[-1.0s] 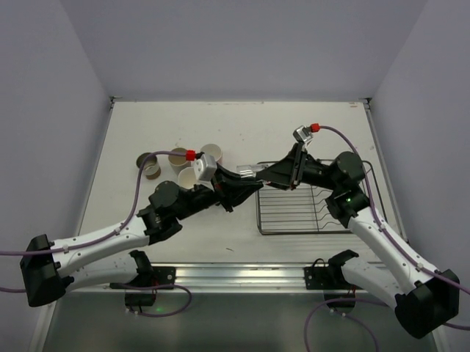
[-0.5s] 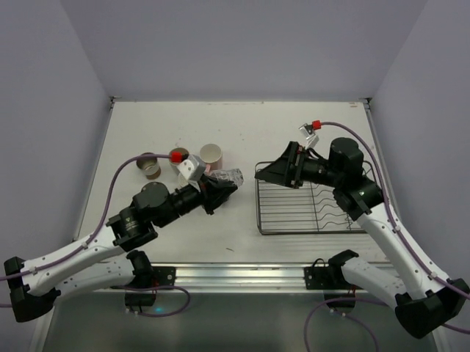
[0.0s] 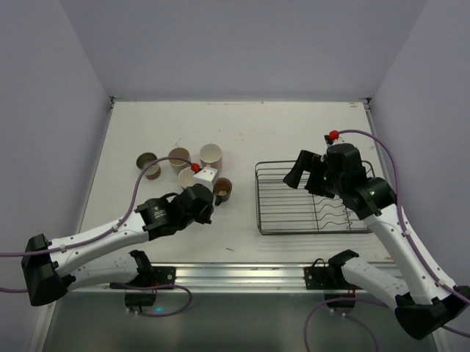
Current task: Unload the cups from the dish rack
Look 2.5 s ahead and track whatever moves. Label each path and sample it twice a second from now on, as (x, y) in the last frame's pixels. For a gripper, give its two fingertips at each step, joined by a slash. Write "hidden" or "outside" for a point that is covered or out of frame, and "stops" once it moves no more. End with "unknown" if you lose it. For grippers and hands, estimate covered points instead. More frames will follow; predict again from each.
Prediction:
robot's left gripper: (210, 208)/(213, 209) (202, 219)/(205, 220) (203, 217)/(209, 218) (192, 211)/(216, 217) (192, 194)/(218, 199) (182, 190)/(203, 195)
robot's right gripper: (285, 179)/(309, 186) (289, 182)/(313, 188) (289, 187)/(313, 193) (286, 190)/(310, 195) (285, 195)/(309, 200) (280, 207)/(301, 211)

